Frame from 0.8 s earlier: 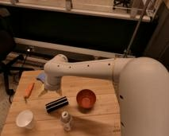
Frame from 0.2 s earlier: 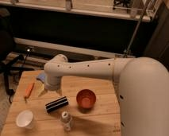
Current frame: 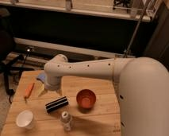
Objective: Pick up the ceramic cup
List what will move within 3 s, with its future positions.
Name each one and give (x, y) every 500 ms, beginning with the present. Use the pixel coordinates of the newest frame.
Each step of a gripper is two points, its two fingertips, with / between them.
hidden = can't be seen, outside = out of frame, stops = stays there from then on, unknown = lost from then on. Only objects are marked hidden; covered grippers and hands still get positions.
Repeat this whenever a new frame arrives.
robot's right gripper: (58, 95)/(38, 97) (58, 95)/(38, 97) (58, 95)/(38, 97) (53, 97)/(32, 101) (46, 103)/(25, 113) (45, 107)/(25, 119) (37, 114)/(29, 119)

